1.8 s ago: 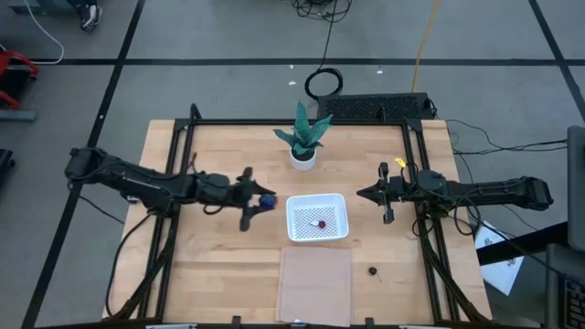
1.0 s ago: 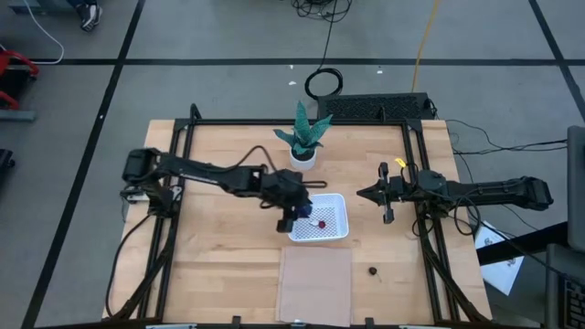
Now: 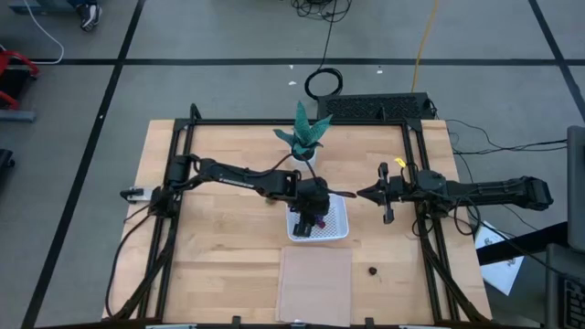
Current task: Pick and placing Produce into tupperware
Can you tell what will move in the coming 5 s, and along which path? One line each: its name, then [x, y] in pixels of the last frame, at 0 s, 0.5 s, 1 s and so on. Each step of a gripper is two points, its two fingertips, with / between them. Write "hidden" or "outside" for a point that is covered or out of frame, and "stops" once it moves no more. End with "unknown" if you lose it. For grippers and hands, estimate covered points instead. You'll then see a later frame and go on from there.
robot's left gripper: [322, 213]/[319, 223] [315, 211]/[314, 221] [316, 212]/[314, 223] [316, 212]/[313, 226] [317, 211]/[314, 225] [315, 200]/[314, 209] [307, 199]/[307, 199] [301, 183]/[301, 183] [287, 171]/[287, 171] [261, 169]/[261, 169] [244, 175]/[244, 175]

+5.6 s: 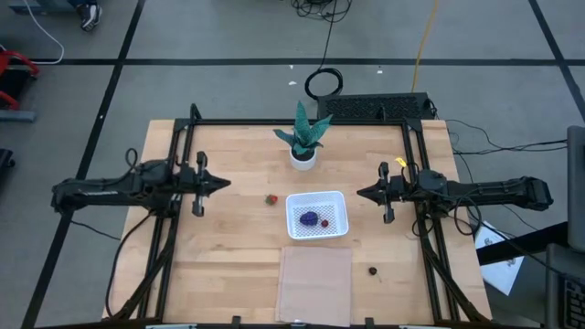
robot's right gripper: [358, 191]/[358, 191] [359, 190]/[359, 190] [359, 190]/[359, 190] [359, 190]/[359, 190] [359, 191]/[359, 191] [360, 195]/[360, 195] [360, 199]/[360, 199] [364, 218]/[364, 218] [373, 237]/[373, 237] [383, 254]/[383, 254] [385, 261]/[385, 261]

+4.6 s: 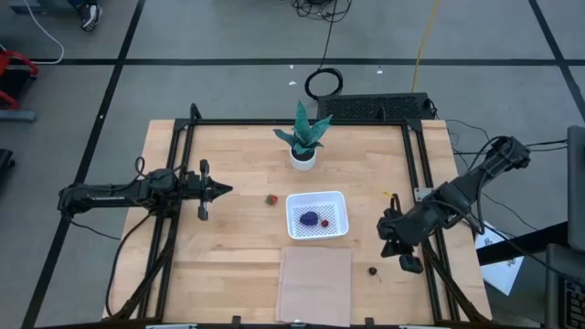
robot's right gripper: [384, 256]/[384, 256] [383, 262]/[383, 262] [380, 256]/[380, 256] [381, 256]/[381, 256] [381, 256]/[381, 256] [382, 264]/[382, 255] [381, 268]/[383, 247] [373, 276]/[375, 257] stops

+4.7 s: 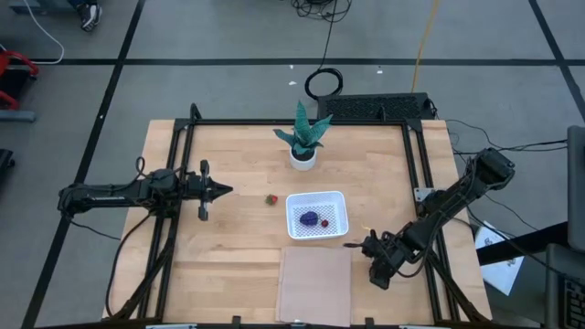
robot's right gripper: [370, 277]/[374, 262] [370, 277]/[375, 262] [372, 274]/[376, 259] [373, 268]/[375, 260] [373, 268]/[374, 262] [374, 265]/[375, 260] [378, 262]/[378, 257] [379, 253]/[379, 247] [380, 245]/[381, 238] [382, 237]/[382, 231] [376, 231]/[377, 224]

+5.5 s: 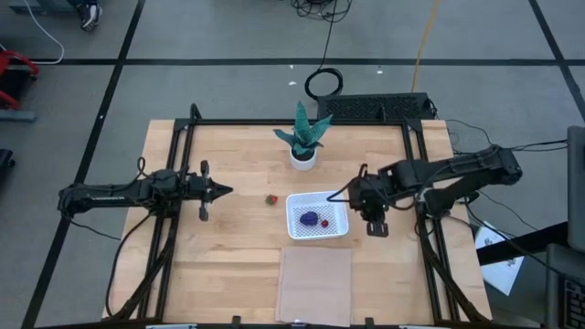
robot's right gripper: [365, 218]/[365, 212] [355, 203]/[355, 197] [339, 200]/[338, 194] [327, 200]/[326, 194] [323, 205]/[321, 200] [323, 210]/[320, 205] [322, 213]/[319, 208] [321, 214]/[319, 209] stops

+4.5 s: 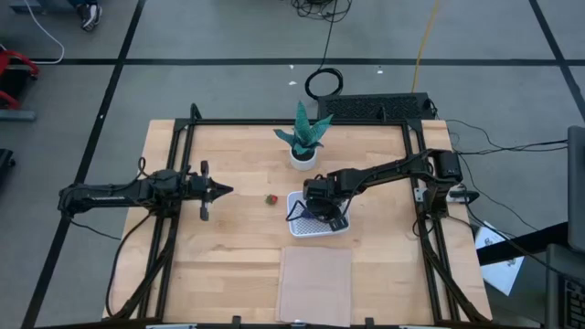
robot's right gripper: [323, 215]/[320, 209] [324, 218]/[321, 211] [323, 218]/[321, 211] [324, 219]/[321, 210] [323, 214]/[321, 207] [323, 208]/[323, 206] [324, 206]/[324, 206] [316, 190]/[316, 190] [347, 175]/[347, 175] [352, 181]/[352, 181] [362, 174]/[362, 174]

